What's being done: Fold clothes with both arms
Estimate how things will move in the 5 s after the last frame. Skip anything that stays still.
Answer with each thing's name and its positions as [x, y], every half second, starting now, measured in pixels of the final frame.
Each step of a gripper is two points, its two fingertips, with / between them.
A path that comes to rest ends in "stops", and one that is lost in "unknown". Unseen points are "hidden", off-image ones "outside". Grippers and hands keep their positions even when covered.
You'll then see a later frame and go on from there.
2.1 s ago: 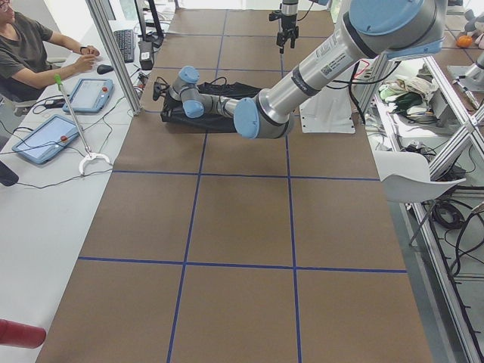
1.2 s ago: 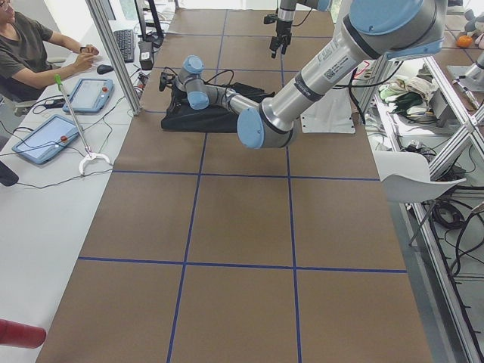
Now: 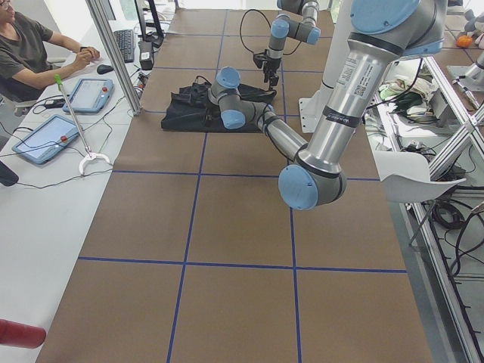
robot's right gripper: [271, 89]/[266, 82] [268, 95]/[264, 88] [268, 96]/[265, 91] [267, 93]/[267, 93] [265, 85]/[265, 85] [277, 84]/[277, 84] [275, 86]/[274, 80] [273, 92]/[270, 80] [273, 97]/[271, 89] [275, 97]/[273, 92] [274, 97]/[272, 92]

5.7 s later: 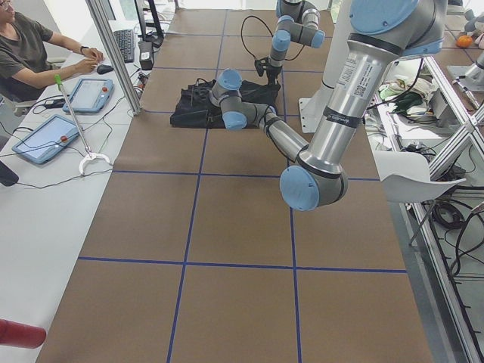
robot's left gripper: [205, 126]/[207, 108] [206, 125]/[207, 108] [206, 125]/[207, 108] [206, 125]/[207, 108] [206, 125]/[207, 108] [206, 125]/[207, 108] [206, 125]/[207, 108] [206, 126]/[207, 108] [217, 121]/[215, 103] [257, 117]/[253, 100] [282, 122]/[277, 109]
robot's right gripper: [270, 86]/[270, 86] [276, 83]/[276, 82] [271, 84]/[272, 75] [264, 85]/[273, 78] [260, 83]/[271, 80] [264, 86]/[275, 83] [266, 87]/[274, 85] [270, 86]/[271, 86] [272, 82]/[272, 82] stops

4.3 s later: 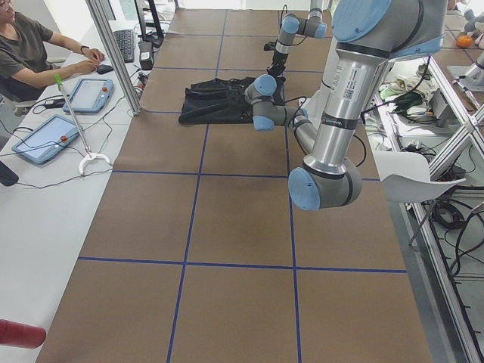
black garment: [234, 101] [234, 101] [234, 101] [234, 101] [230, 101] [222, 101] [216, 101] [212, 101] [208, 101] stops
robot's left gripper: [238, 116]/[235, 98] [274, 121]/[269, 107] [285, 122]/[280, 110] [284, 121]/[281, 113] [283, 110]/[283, 110] [264, 94]/[264, 93] [230, 92]/[229, 92] [195, 103]/[194, 103] [172, 106]/[170, 95] [180, 110]/[179, 92] [191, 140]/[197, 122]
robot's right gripper: [272, 82]/[272, 81] [272, 81]/[273, 81] [272, 82]/[273, 82] [273, 82]/[273, 82] [272, 80]/[273, 80] [262, 70]/[262, 70] [235, 68]/[236, 68] [207, 74]/[207, 74] [178, 76]/[186, 72] [180, 65]/[192, 61] [202, 43]/[211, 38]

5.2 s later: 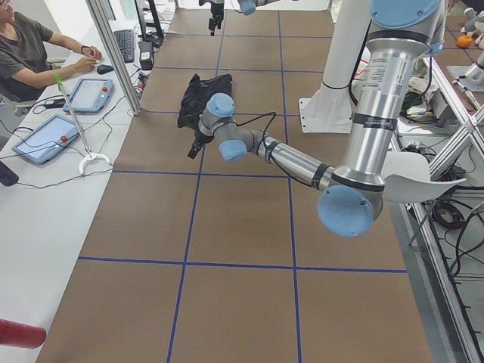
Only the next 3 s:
robot's left gripper: [190, 158]/[201, 142] [184, 200]/[201, 184] [198, 213]/[213, 194] [195, 216]/[210, 197] [194, 212]/[208, 192] [200, 212]/[214, 192] [200, 212]/[214, 191]
robot's right gripper: [214, 34]/[220, 28] [234, 16]/[235, 9] [244, 11]/[244, 5] [248, 10]/[246, 4] stops

